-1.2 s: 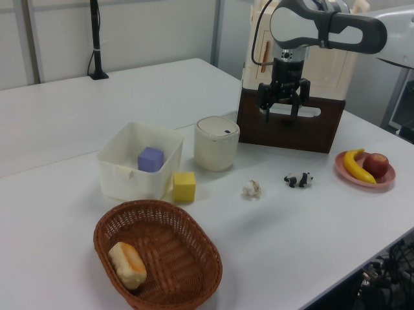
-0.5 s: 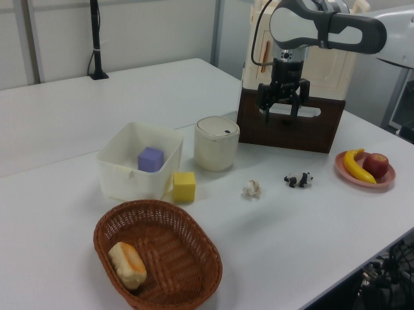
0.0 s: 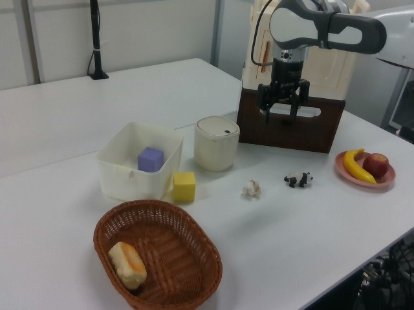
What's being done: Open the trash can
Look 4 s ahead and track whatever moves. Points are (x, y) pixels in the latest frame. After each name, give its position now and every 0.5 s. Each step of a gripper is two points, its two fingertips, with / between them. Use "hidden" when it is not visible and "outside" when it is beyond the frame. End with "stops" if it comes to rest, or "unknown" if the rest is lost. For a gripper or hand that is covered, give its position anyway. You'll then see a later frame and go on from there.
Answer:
black robot gripper: (267, 123)/(292, 121) (270, 120)/(279, 120) (256, 111)/(259, 111) (240, 114)/(243, 115) (228, 125)/(231, 126) (220, 131)/(223, 131) (239, 124)/(246, 125) (260, 115)/(276, 115) (262, 114)/(287, 112)

